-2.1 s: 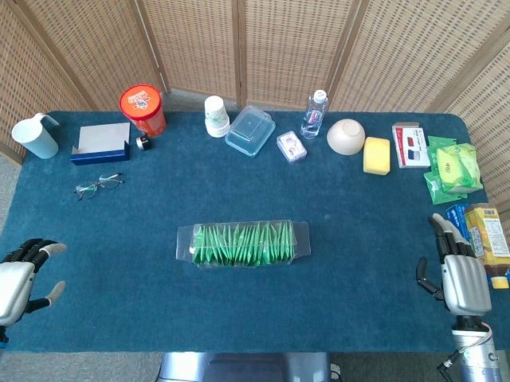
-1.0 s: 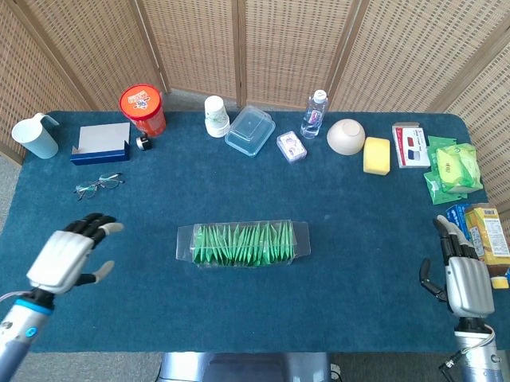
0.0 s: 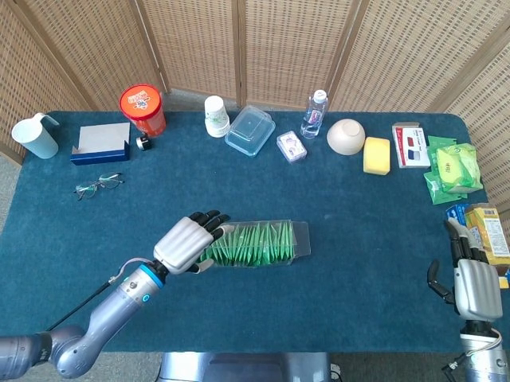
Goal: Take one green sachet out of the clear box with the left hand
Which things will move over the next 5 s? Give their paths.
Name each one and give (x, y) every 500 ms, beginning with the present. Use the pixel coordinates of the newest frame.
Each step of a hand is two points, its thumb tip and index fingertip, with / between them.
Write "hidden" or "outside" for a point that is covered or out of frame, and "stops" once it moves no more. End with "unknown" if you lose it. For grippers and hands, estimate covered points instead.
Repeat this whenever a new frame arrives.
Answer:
clear plastic box with hinged lid: (243, 244) (243, 244) (243, 243) (243, 241) (241, 235) (240, 230) (239, 226) stops
left robot hand: (212, 261)/(233, 228) (225, 247)/(237, 224) (227, 232)/(230, 217) (224, 220)/(226, 213) (218, 210)/(218, 205) (214, 213)/(218, 192) (211, 216)/(218, 173) (212, 224)/(223, 186) (215, 241)/(233, 222) (224, 248)/(242, 231) (234, 245)/(252, 227)
right robot hand: (435, 261)/(449, 219) (437, 264)/(453, 222) (435, 262)/(450, 220) (433, 261)/(448, 219) (431, 260)/(446, 218) (433, 261)/(448, 219) (435, 262)/(450, 220) (437, 265)/(454, 222) (443, 268)/(461, 225) stops

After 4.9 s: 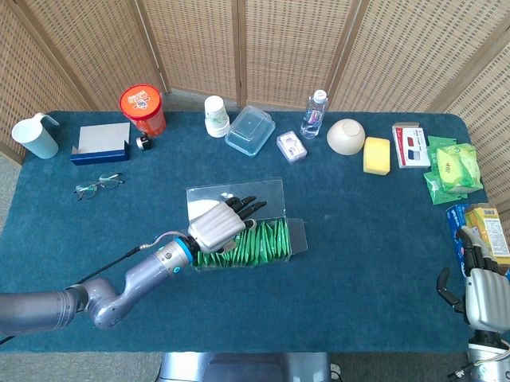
green sachet: (243, 244) (243, 244) (243, 244) (243, 244) (243, 244) (243, 244) (243, 244) (243, 244) (244, 244) (246, 238) (246, 227)
left robot hand: (235, 244)/(253, 226) (229, 246)/(247, 229) (229, 247)/(247, 230) (232, 246)/(249, 231) (234, 244)/(248, 232) (235, 242)/(248, 230) (236, 242)/(251, 229) (238, 241)/(250, 230) (239, 237)/(247, 230) (239, 231)/(247, 223) (238, 220)/(245, 208)
right robot hand: (445, 268)/(463, 227) (448, 271)/(466, 229) (448, 271)/(466, 229) (451, 272)/(468, 230) (453, 274)/(471, 231) (455, 274)/(472, 232) stops

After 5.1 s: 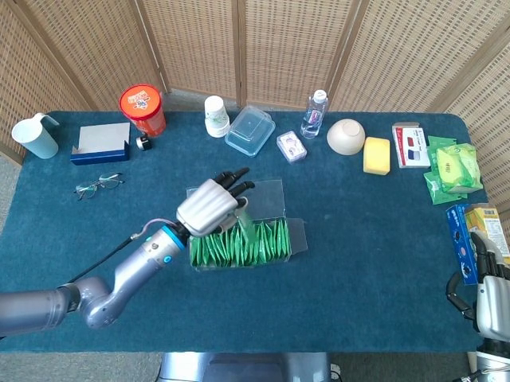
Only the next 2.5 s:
green sachet: (246, 225) (202, 195) (163, 190) (161, 204) (159, 221) (159, 221)
left robot hand: (237, 217)/(245, 205) (186, 193)/(190, 178) (146, 185)/(150, 174) (139, 196)/(145, 178) (124, 216)/(132, 183) (60, 258)/(61, 222)
right robot hand: (457, 272)/(474, 231) (451, 269)/(468, 227) (443, 266)/(460, 224) (441, 263)/(458, 220) (439, 257)/(454, 214) (424, 255)/(434, 211)

